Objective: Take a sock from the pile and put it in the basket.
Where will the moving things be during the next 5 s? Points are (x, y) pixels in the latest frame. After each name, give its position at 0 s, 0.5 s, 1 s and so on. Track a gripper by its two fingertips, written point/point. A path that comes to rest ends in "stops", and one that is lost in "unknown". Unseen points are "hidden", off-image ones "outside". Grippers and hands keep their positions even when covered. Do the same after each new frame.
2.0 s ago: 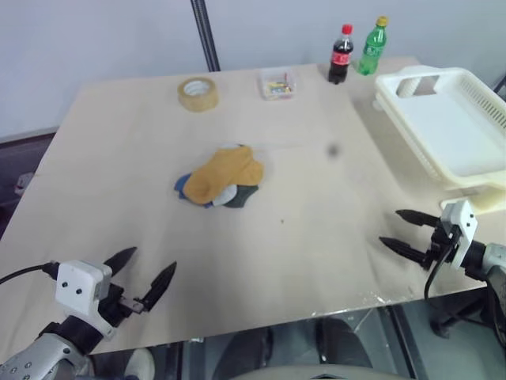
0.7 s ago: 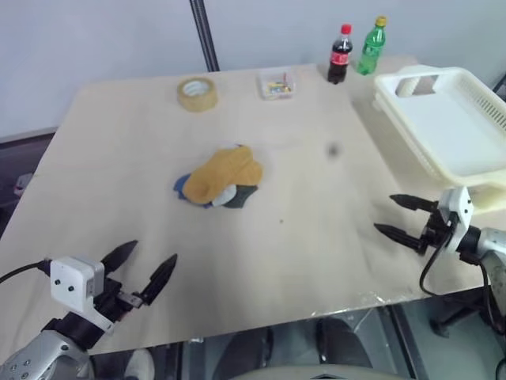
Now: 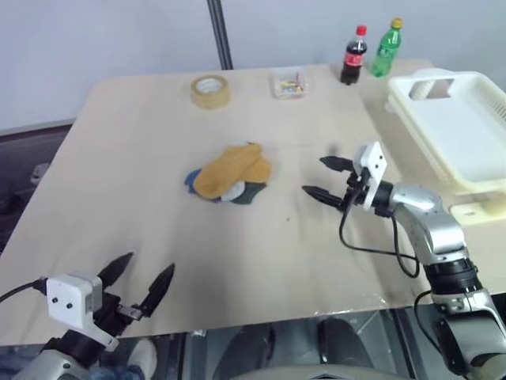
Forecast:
mustard yellow sock: (226, 170) (216, 172) (210, 174) (212, 174) (214, 173) (217, 172) (222, 172) (238, 176) (306, 201) (328, 215) (315, 213)
mustard yellow sock: (236, 169) (225, 169) (221, 172) (222, 172) (223, 171) stops
left gripper: (134, 252)/(174, 263) (136, 253)/(178, 264) (136, 257)/(179, 269) (143, 248)/(185, 261) (161, 223)/(194, 233) (178, 198)/(204, 206) (200, 185)/(213, 189) (233, 194)/(240, 196) (309, 223)/(313, 227) (307, 232)/(310, 237) (277, 210)/(292, 233)
right gripper: (302, 187)/(319, 159) (246, 162)/(268, 142) (221, 162)/(242, 144) (224, 146)/(248, 128) (278, 174)/(302, 152) (333, 202)/(356, 176) (365, 217)/(388, 187) (362, 211)/(385, 183) (364, 211)/(388, 183) (364, 213)/(388, 186) (339, 211)/(358, 185)

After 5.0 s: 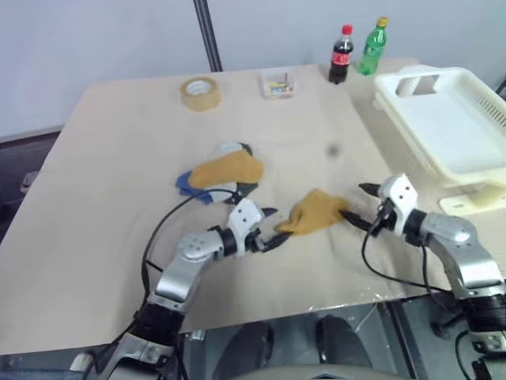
left gripper: (277, 210)/(292, 233) (267, 210)/(284, 233) (258, 212)/(277, 232) (260, 212)/(280, 232) (262, 212)/(282, 228) (270, 210)/(288, 227) (277, 211)/(296, 227) (273, 206)/(292, 224) (257, 193)/(278, 210) (241, 173)/(266, 188) (235, 168)/(256, 177)
right gripper: (339, 211)/(358, 185) (336, 212)/(344, 207) (342, 222)/(349, 218) (342, 219)/(351, 214) (337, 211)/(350, 201) (331, 211)/(346, 199) (326, 211)/(339, 199) (316, 228)/(327, 211) (319, 229)/(331, 211) (314, 220)/(332, 194) (314, 214)/(334, 186)

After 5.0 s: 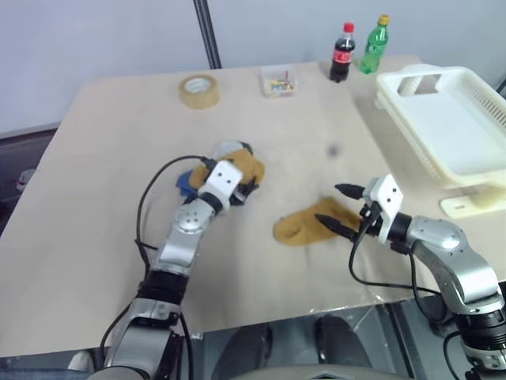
mustard yellow sock: (228, 169) (228, 169) (226, 169) (225, 169) (226, 169) (236, 167) (265, 164) (286, 168) stops
left gripper: (235, 168)/(256, 177) (247, 173)/(255, 175) (247, 169)/(254, 171) (246, 162)/(262, 173) (246, 165)/(257, 172) (257, 162)/(262, 165) (286, 152)/(291, 155) (300, 158)/(311, 160) (257, 154)/(284, 158) (234, 162)/(257, 168) (231, 162)/(251, 168)
right gripper: (314, 214)/(334, 186) (313, 217)/(333, 188) (311, 218)/(331, 189) (310, 219)/(330, 190) (308, 216)/(328, 186) (307, 215)/(327, 184) (307, 213)/(328, 182) (311, 199)/(333, 171) (317, 173)/(341, 159) (306, 175)/(325, 164) (310, 175)/(324, 167)

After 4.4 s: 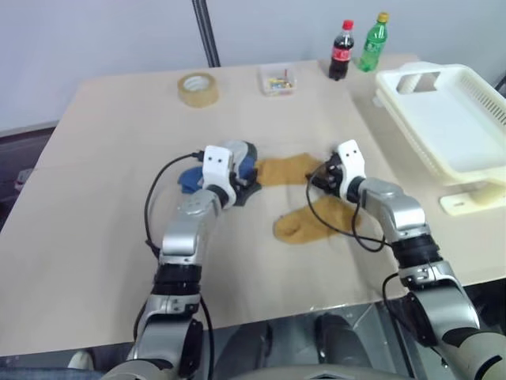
mustard yellow sock: (290, 170) (289, 170) (288, 170) (289, 171) (290, 172) (291, 172) (302, 172) (315, 204) (318, 216) stops
left gripper: (235, 162)/(258, 169) (231, 162)/(252, 168) (228, 162)/(247, 167) (240, 159)/(264, 168) (252, 170)/(272, 179) (257, 177)/(267, 182) (272, 181)/(277, 183) (282, 214)/(287, 218) (286, 227)/(290, 231) (285, 229)/(290, 234) (280, 223)/(299, 238)
right gripper: (305, 175)/(325, 163) (309, 175)/(324, 167) (313, 176)/(323, 170) (314, 174)/(321, 171) (314, 174)/(320, 171) (313, 174)/(319, 171) (324, 172)/(330, 169) (335, 199)/(341, 196) (343, 211)/(349, 208) (343, 200)/(357, 187) (325, 212)/(339, 193)

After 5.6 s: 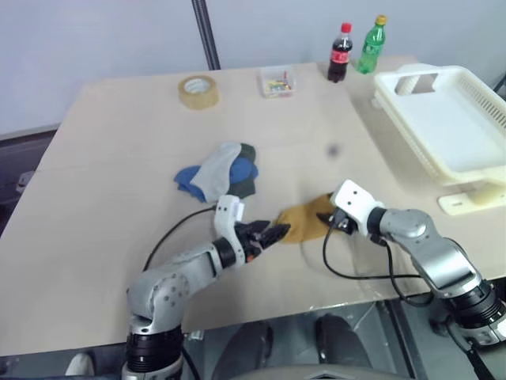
mustard yellow sock: (316, 220) (316, 220) (323, 218) (330, 217) (333, 216) (334, 215) (335, 215) (334, 214) (332, 212) (344, 194) (417, 116)
mustard yellow sock: (315, 218) (315, 218) (322, 217) (329, 215) (331, 214) (334, 213) (334, 213) (333, 212) (332, 210) (344, 193) (417, 114)
left gripper: (271, 222)/(291, 226) (280, 230)/(286, 234) (293, 215)/(298, 218) (307, 199)/(310, 202) (314, 199)/(317, 202) (333, 190)/(331, 194) (342, 188)/(339, 192) (340, 183)/(337, 189) (310, 186)/(327, 197) (293, 172)/(311, 200) (301, 163)/(321, 192)
right gripper: (316, 214)/(330, 195) (315, 214)/(330, 195) (319, 215)/(329, 195) (323, 216)/(329, 196) (327, 199)/(342, 181) (354, 194)/(371, 178) (338, 207)/(353, 190) (331, 215)/(349, 199) (333, 215)/(343, 208) (349, 196)/(355, 193) (421, 118)/(425, 114)

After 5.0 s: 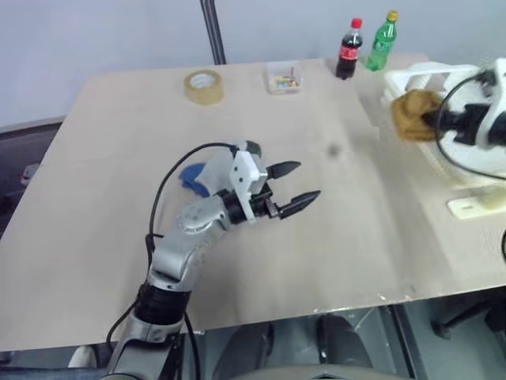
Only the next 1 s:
mustard yellow sock: (417, 116) (465, 137) (468, 132)
mustard yellow sock: (417, 114) (465, 135) (468, 131)
left gripper: (301, 163)/(321, 192) (311, 154)/(333, 183) (315, 154)/(337, 183)
right gripper: (421, 118)/(425, 114) (460, 139)/(464, 135) (465, 123)/(489, 107)

